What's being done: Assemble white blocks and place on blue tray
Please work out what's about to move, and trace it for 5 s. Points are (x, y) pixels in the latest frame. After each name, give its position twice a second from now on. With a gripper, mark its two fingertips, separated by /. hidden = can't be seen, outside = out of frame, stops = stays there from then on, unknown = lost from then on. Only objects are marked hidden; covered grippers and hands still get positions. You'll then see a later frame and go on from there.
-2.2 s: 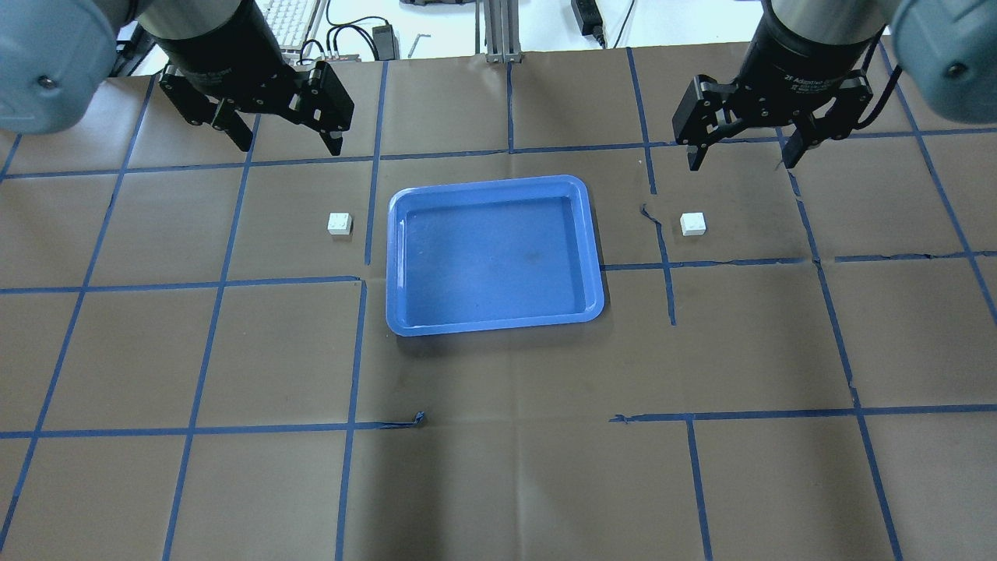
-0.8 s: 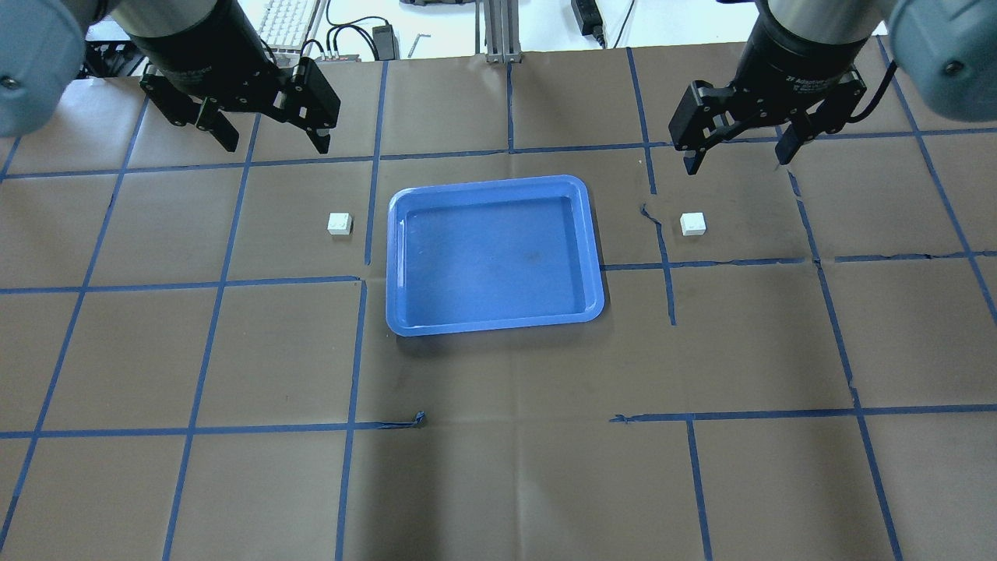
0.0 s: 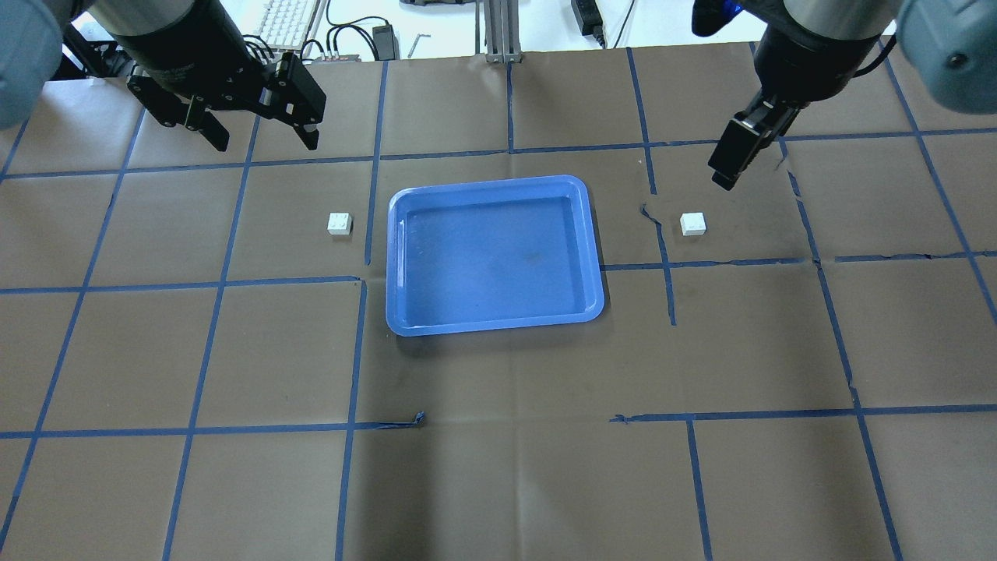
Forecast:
white block: (340, 224) (340, 224) (340, 224) (340, 224) (340, 224) (340, 224) (337, 223) (330, 218) (344, 211) (394, 207) (435, 222)
white block: (693, 224) (693, 224) (693, 224) (693, 224) (693, 224) (693, 224) (693, 224) (693, 224) (692, 222) (690, 217) (696, 203)
robot's left gripper: (231, 145)/(312, 144) (232, 148)/(312, 147) (249, 153)/(319, 150) (283, 171)/(342, 167) (312, 197)/(362, 199) (315, 210)/(363, 215) (310, 222)/(354, 225) (319, 219)/(344, 221) (320, 202)/(339, 204) (384, 204)/(401, 213) (441, 218)/(449, 235)
robot's right gripper: (737, 183)/(775, 129) (789, 174)/(777, 111) (776, 172)/(756, 115) (750, 190)/(735, 140) (733, 211)/(722, 165) (716, 240)/(706, 194) (709, 251)/(699, 205) (705, 249)/(696, 206) (699, 240)/(694, 213) (694, 227)/(691, 209) (700, 207)/(698, 189)

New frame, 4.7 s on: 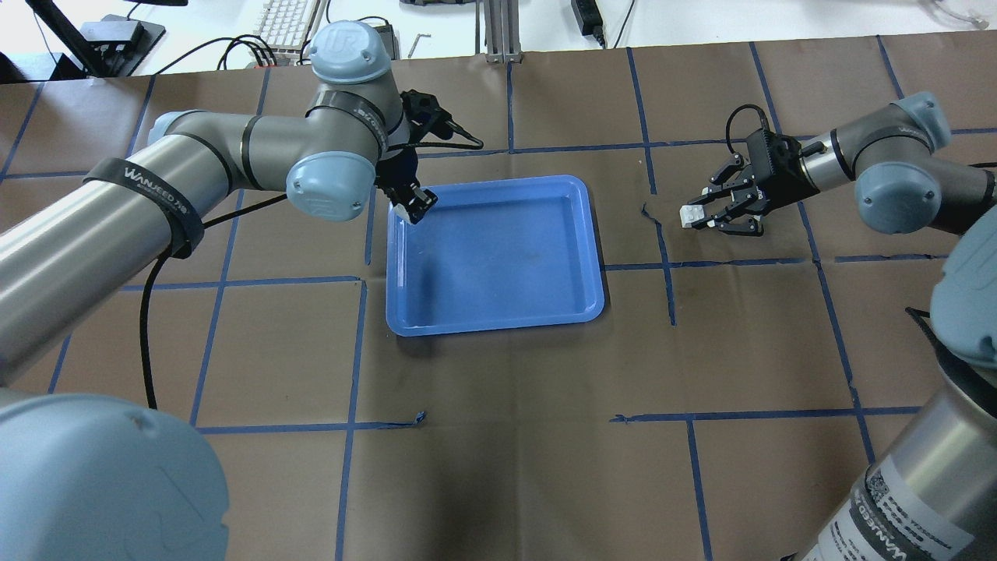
white block: (405, 209) (450, 229) (467, 265) (475, 267) stops
white block: (692, 215) (698, 196) (675, 190) (660, 200) (644, 209) (618, 215) (572, 221) (535, 229) (519, 243) (513, 250) (508, 256)
robot's left gripper: (405, 207)/(420, 219) (455, 227)/(459, 246) (466, 256)/(465, 275) (472, 256)/(472, 275) (478, 257)/(479, 278) (470, 220)/(473, 270) (434, 212)/(440, 268) (354, 189)/(390, 240) (305, 187)/(367, 217) (282, 180)/(354, 194) (275, 173)/(352, 181)
robot's right gripper: (696, 223)/(693, 205) (700, 198)/(697, 180) (678, 200)/(675, 180) (664, 206)/(660, 185) (647, 222)/(643, 202) (628, 224)/(625, 203) (579, 226)/(576, 206) (535, 238)/(533, 218) (520, 253)/(519, 234) (512, 265)/(511, 247) (506, 270)/(505, 252)

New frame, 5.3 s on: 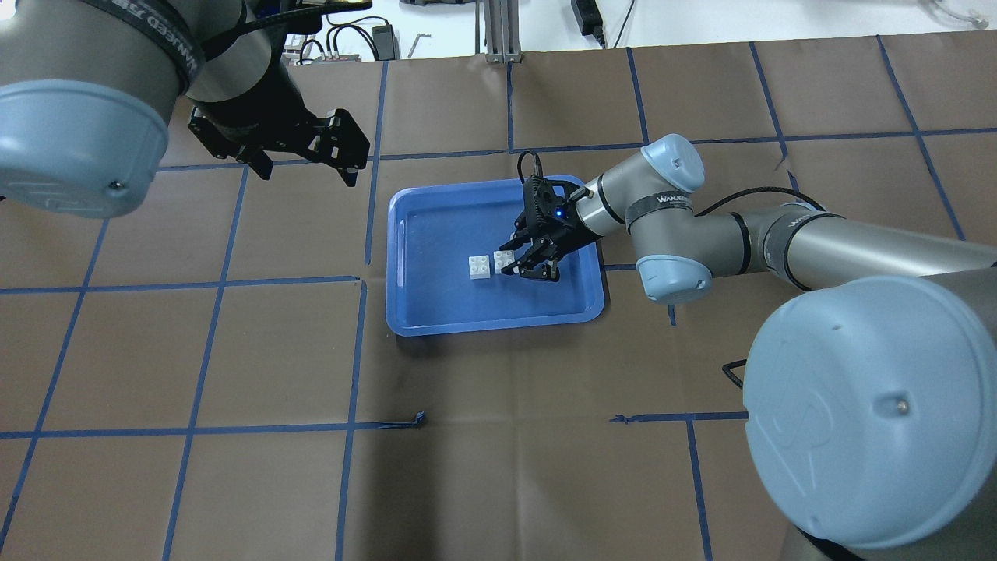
robot's left gripper: (272, 172)/(350, 177) (268, 166)/(347, 170) (267, 163)/(345, 167) (266, 162)/(345, 166) (251, 159)/(330, 161) stops
robot's right gripper: (506, 270)/(504, 252) (502, 275)/(501, 256) (501, 276)/(500, 258) (501, 274)/(499, 256) (501, 274)/(499, 255) (501, 274)/(499, 255) (500, 275)/(499, 252) (502, 274)/(500, 237) (512, 246)/(514, 199) (537, 230)/(545, 183) (601, 204)/(621, 157)

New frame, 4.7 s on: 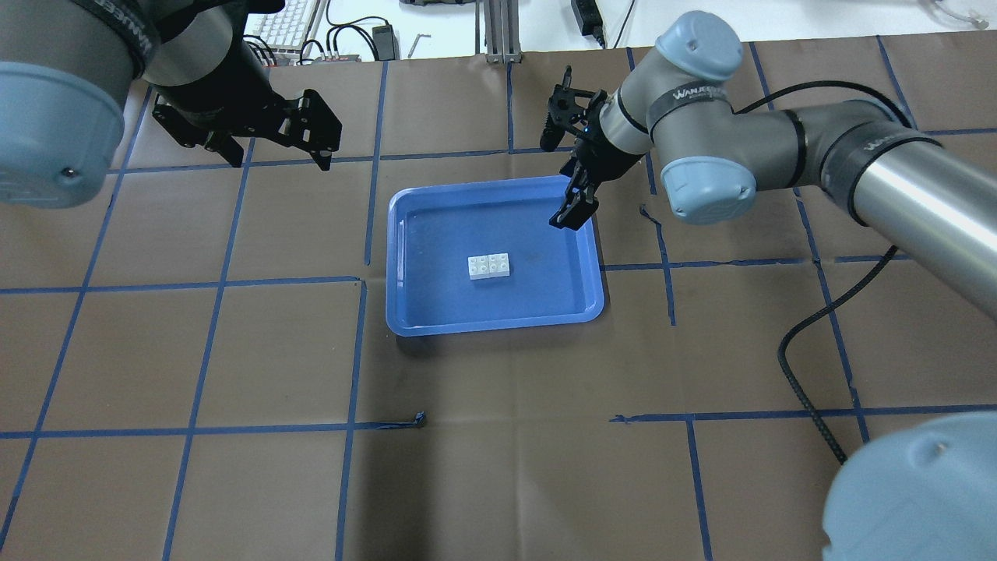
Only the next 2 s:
robot's right gripper: (555, 223)/(566, 176) (622, 189)/(651, 144) (689, 159)/(759, 134) (713, 157)/(802, 153) (699, 163)/(790, 163)

